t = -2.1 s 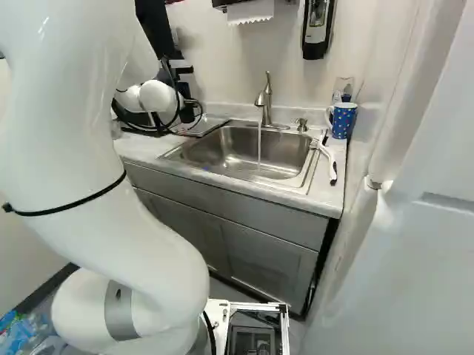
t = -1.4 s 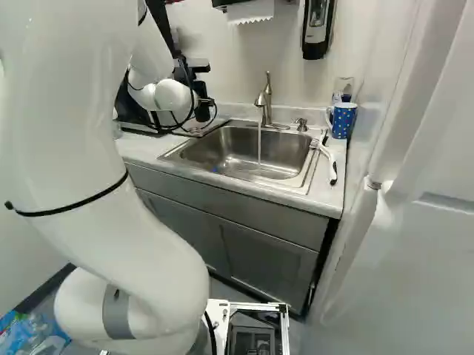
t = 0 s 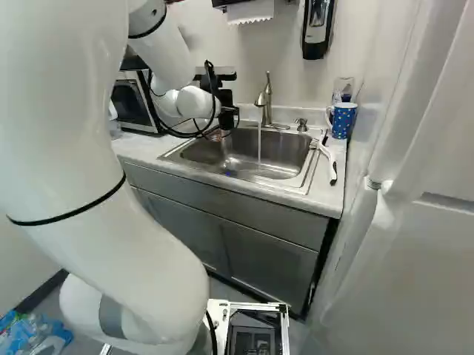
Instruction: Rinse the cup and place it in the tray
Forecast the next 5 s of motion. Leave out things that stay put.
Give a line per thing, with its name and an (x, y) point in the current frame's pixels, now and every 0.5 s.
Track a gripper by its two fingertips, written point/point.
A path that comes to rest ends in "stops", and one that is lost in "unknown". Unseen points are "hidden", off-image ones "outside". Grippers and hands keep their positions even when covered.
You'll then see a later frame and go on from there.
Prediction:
black cup: (224, 109) (229, 119) (233, 127) (237, 133) (244, 135) (253, 135) (260, 135) stops
black robot gripper: (216, 108)/(235, 109) (220, 117)/(239, 119) (224, 126)/(243, 127) (229, 132)/(246, 134) (236, 134)/(254, 136) (245, 135)/(262, 137) (252, 135)/(270, 137) stops

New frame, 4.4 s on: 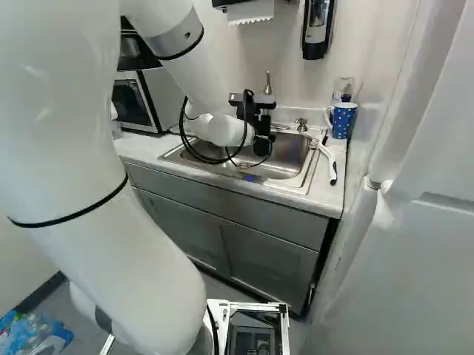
black cup: (261, 135) (261, 135) (261, 135) (261, 135) (261, 135) (261, 135) (261, 135) (261, 135) (261, 135) (255, 132) (245, 126)
black robot gripper: (253, 135)/(272, 137) (253, 135)/(272, 137) (253, 135)/(272, 137) (253, 135)/(272, 137) (253, 135)/(272, 137) (253, 135)/(272, 137) (253, 135)/(272, 137) (253, 135)/(272, 137) (253, 135)/(272, 137) (247, 132)/(265, 134) (237, 126)/(256, 128)

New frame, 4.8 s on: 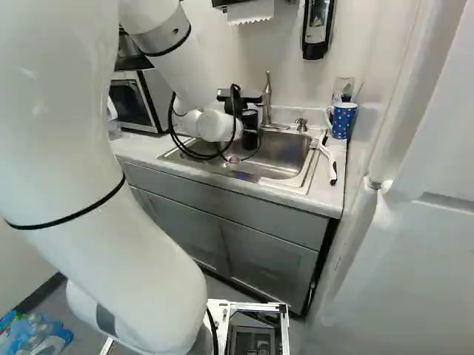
black cup: (250, 129) (239, 120) (229, 112) (225, 108) (222, 105) (218, 99) (217, 93) (218, 92) (219, 90) stops
black robot gripper: (241, 129)/(260, 132) (230, 120)/(249, 122) (220, 112)/(239, 113) (216, 107)/(236, 109) (213, 104)/(233, 105) (209, 98)/(229, 99) (208, 92)/(228, 93) (209, 90)/(228, 94) (209, 88)/(228, 95) (212, 84)/(227, 98) (215, 82)/(225, 100)

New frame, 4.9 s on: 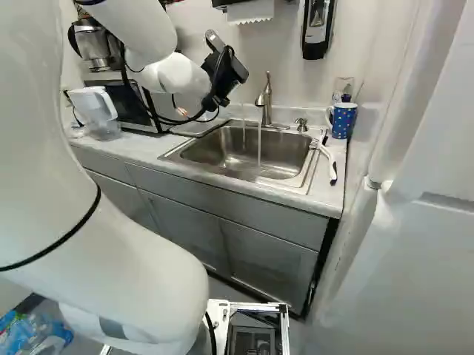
black robot gripper: (214, 82)/(226, 100) (217, 80)/(222, 101) (220, 77)/(219, 100) (221, 75)/(217, 97) stops

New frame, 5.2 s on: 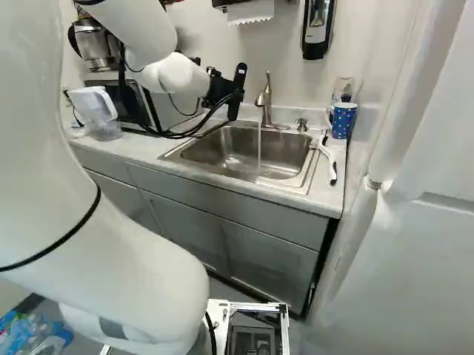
black cup: (221, 84) (221, 84) (221, 85) (221, 87) (221, 88) (220, 89) (219, 90) (217, 90) (215, 90) (212, 89) (202, 89)
black robot gripper: (222, 75)/(214, 96) (221, 75)/(216, 97) (220, 77)/(219, 99) (218, 79)/(221, 101) (215, 82)/(224, 100) (212, 85)/(226, 98) (210, 87)/(228, 96) (208, 90)/(228, 92) (206, 90)/(226, 90) (203, 89)/(223, 89) (194, 89)/(213, 88)

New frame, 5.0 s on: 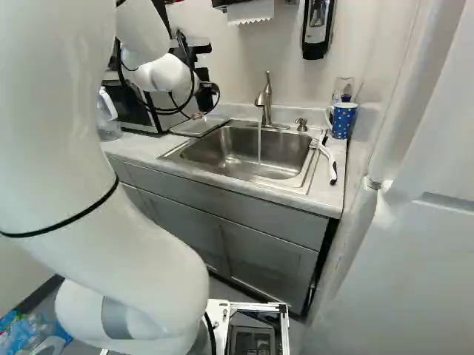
black cup: (202, 89) (196, 90) (196, 97) (196, 104) (196, 110) (197, 114) stops
black robot gripper: (194, 89)/(213, 88) (188, 89)/(207, 89) (188, 96)/(206, 95) (189, 102)/(205, 102) (189, 109)/(207, 108) (187, 110)/(212, 110) (185, 108)/(213, 107) (184, 101)/(212, 100) (183, 93)/(211, 93) (181, 86)/(211, 85) (181, 77)/(213, 76)

